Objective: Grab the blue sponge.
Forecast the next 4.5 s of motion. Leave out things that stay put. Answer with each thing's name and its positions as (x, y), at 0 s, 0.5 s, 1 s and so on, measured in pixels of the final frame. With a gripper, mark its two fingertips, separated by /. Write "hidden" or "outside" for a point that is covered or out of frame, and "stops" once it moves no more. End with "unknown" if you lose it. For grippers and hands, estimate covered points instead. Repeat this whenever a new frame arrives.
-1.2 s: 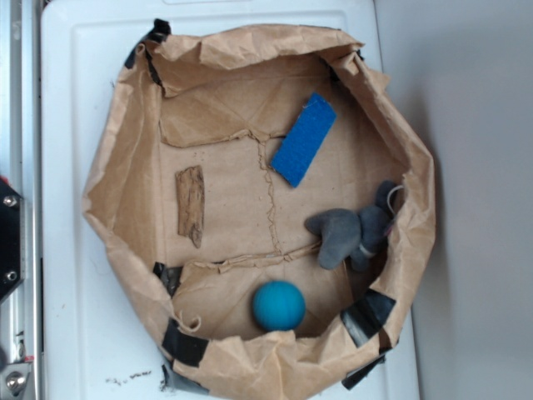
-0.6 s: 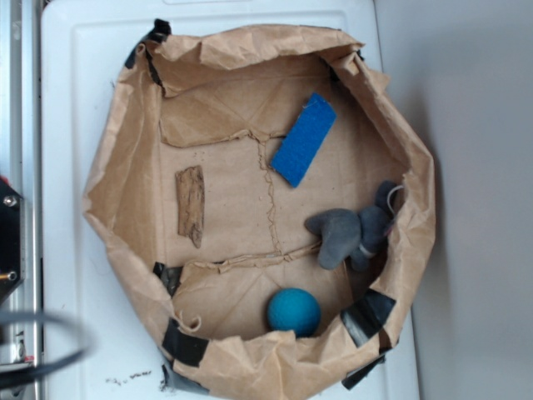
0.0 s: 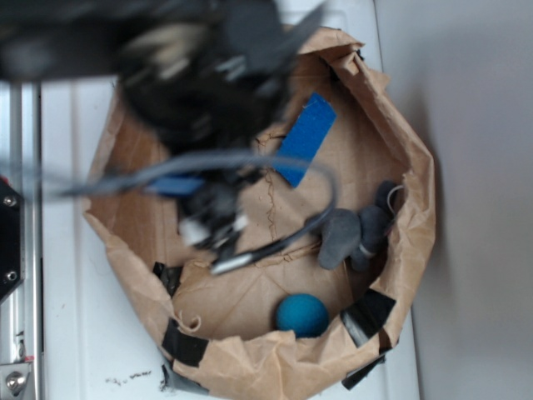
black robot gripper: (197, 177)/(253, 165) (204, 137)/(273, 125) (219, 166)/(279, 142) (264, 181)/(314, 150) (287, 178)/(333, 145) (299, 173)/(343, 139) (311, 169)/(353, 132) (303, 157)/(346, 120) (290, 149)/(335, 113) (293, 151)/(337, 117)

